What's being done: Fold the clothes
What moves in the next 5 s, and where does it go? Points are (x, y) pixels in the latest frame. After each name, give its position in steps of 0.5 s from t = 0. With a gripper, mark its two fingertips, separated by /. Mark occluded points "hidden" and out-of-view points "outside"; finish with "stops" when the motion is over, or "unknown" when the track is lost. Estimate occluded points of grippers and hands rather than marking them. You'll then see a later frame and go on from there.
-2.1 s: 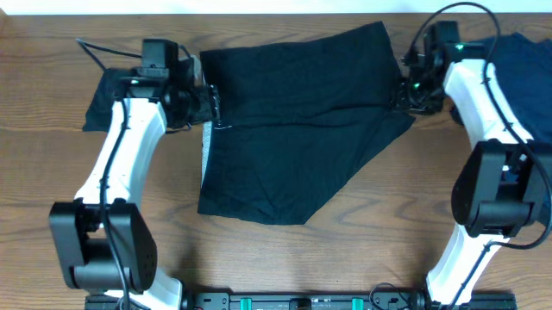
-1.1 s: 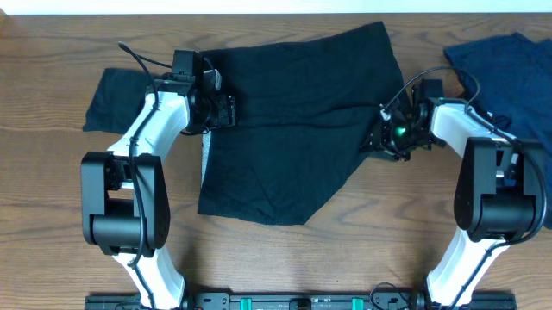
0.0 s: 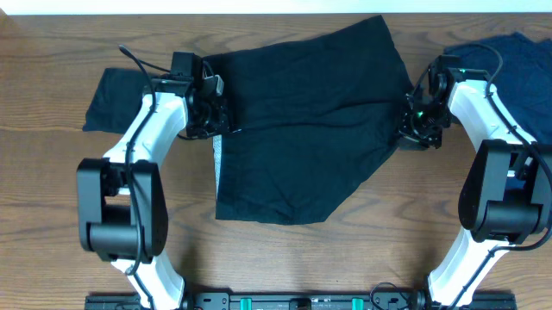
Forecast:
robot's left gripper: (221, 130)/(234, 127) (224, 130)/(230, 129) (224, 131)/(230, 130) (220, 132)/(224, 131) (218, 127)/(222, 126) stops
robot's right gripper: (391, 143)/(399, 147) (381, 153)/(400, 160) (385, 162)/(385, 162) (398, 142)/(398, 142) (348, 120)/(348, 120) (312, 104)/(312, 104) (292, 88)/(311, 83) (337, 100)/(353, 98) (362, 127)/(375, 126) (351, 128)/(362, 124) (350, 118)/(361, 114)

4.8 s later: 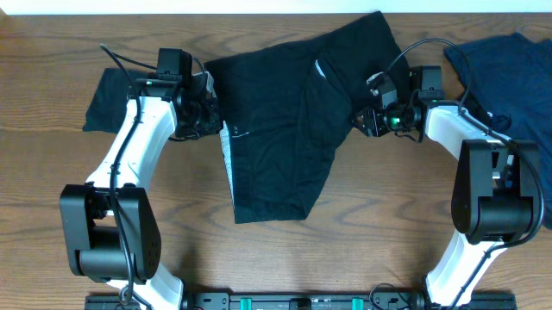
dark navy shorts: (301, 111) (301, 111) (307, 114) (315, 118) (323, 126) (331, 134) (334, 134) (337, 134) (330, 134) (323, 134) (320, 134)
robot's left gripper: (216, 127)/(220, 126) (216, 127)/(220, 126) (216, 125)/(220, 124) (216, 121)/(220, 120) (216, 121)/(220, 120) (215, 121)/(219, 120) (225, 125)/(228, 124) (249, 129)/(250, 129) (244, 135)/(245, 135) (223, 136)/(224, 136) (216, 102)/(217, 101)
robot's right gripper: (351, 119)/(362, 115) (342, 118)/(354, 112) (358, 114)/(358, 114) (407, 140)/(407, 140) (438, 187)/(438, 187) (445, 202)/(457, 208) (433, 149)/(459, 161) (415, 112)/(415, 112) (404, 126)/(404, 126) (402, 122)/(405, 122) (396, 91)/(396, 91)

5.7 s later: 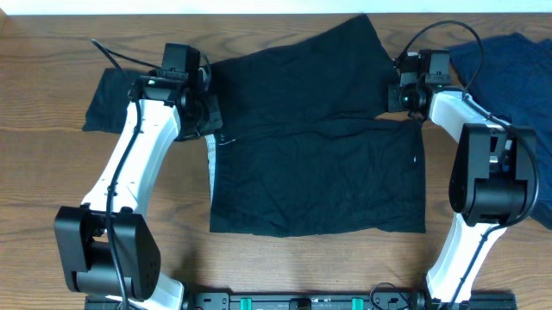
robot's left gripper: (207, 127)/(208, 127) (198, 132)/(199, 131) (190, 136)/(191, 136) (194, 135)/(195, 135) (201, 144)/(202, 144) (199, 144)/(199, 144) (199, 144)/(199, 144) (199, 144)/(199, 144) (199, 138)/(200, 138) (199, 138)/(201, 137) (198, 142)/(208, 138)
robot's right gripper: (391, 97)/(391, 97) (402, 103)/(402, 103) (416, 117)/(427, 119) (404, 193)/(417, 199) (388, 219)/(419, 238) (393, 221)/(415, 239) (403, 210)/(422, 226) (401, 211)/(424, 230) (399, 217)/(425, 238) (405, 220)/(421, 233) (412, 226)/(412, 226)

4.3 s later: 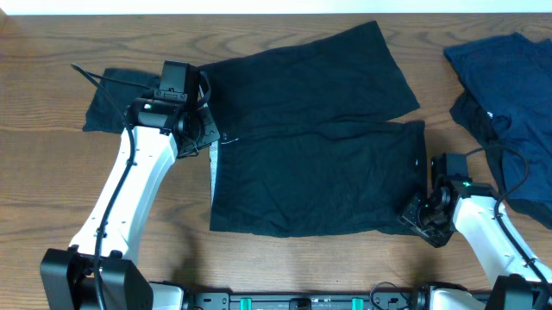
dark navy shorts: (315, 137) (315, 137) (315, 138) (316, 138) (316, 138) (316, 138) (315, 137) (308, 137) (299, 129) (295, 111) (292, 103)
robot's left gripper: (199, 137)/(201, 137) (199, 138)/(201, 138) (205, 161)/(207, 160) (203, 216)/(209, 212) (200, 231)/(226, 216) (208, 236)/(233, 221) (222, 229)/(223, 228) (216, 232)/(217, 232) (207, 216)/(208, 215) (191, 139)/(192, 138) (188, 114)/(189, 113)
robot's right gripper: (404, 219)/(422, 234) (412, 226)/(414, 228) (412, 226)/(412, 226) (412, 226)/(412, 226) (412, 226)/(412, 226) (412, 226)/(412, 226) (412, 224)/(412, 224) (419, 203)/(419, 203) (426, 143)/(426, 143) (406, 75)/(406, 75) (367, 56)/(367, 56)

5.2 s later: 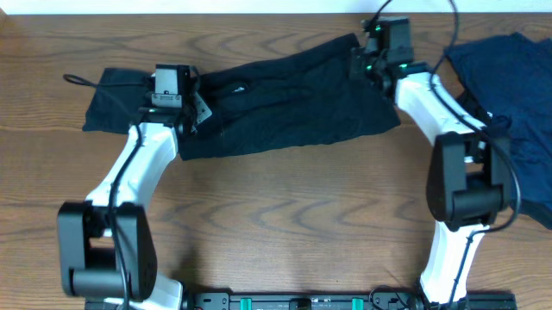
dark navy shorts: (292, 102) (292, 102) (292, 102) (292, 103) (304, 130) (310, 142) stops
robot's left gripper: (189, 109)/(190, 109) (177, 110)/(203, 93) (183, 115)/(185, 114) (197, 139)/(197, 138) (205, 175)/(206, 174) (220, 187)/(221, 187) (219, 145)/(220, 145) (222, 144)/(223, 144) (226, 134)/(227, 134) (215, 132)/(216, 132) (197, 124)/(198, 124)
robot's right gripper: (350, 59)/(350, 59) (338, 52)/(364, 52) (355, 83)/(356, 83) (346, 111)/(346, 111) (370, 150)/(370, 150) (388, 172)/(388, 172) (375, 134)/(375, 134) (352, 113)/(352, 113) (346, 94)/(346, 94) (350, 88)/(351, 88) (353, 83)/(355, 83)

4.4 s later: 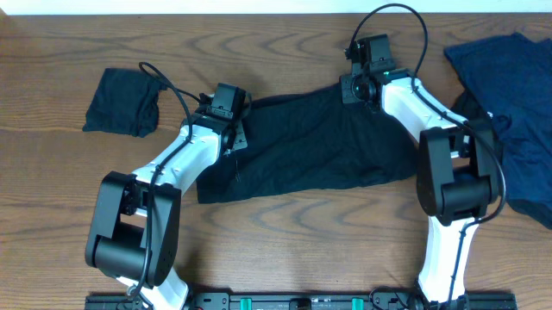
dark navy shorts: (311, 144) (311, 141) (311, 139) (315, 139) (323, 142) (326, 146) stops
robot's left gripper: (220, 138)/(221, 138) (199, 126)/(200, 126) (197, 124)/(197, 124) (200, 119)/(201, 119) (200, 119)/(201, 119) (194, 117)/(199, 116) (166, 106)/(192, 98) (193, 137)/(216, 130) (204, 143)/(228, 137) (206, 149)/(230, 143) (205, 151)/(231, 146)
robot's right gripper: (349, 87)/(349, 87) (352, 82)/(352, 82) (363, 79)/(369, 78) (382, 112)/(382, 112) (402, 144)/(402, 144) (408, 153)/(410, 154) (369, 95)/(371, 95) (313, 105)/(313, 105) (313, 126)/(313, 126) (309, 131)/(309, 131) (309, 131)/(309, 131)

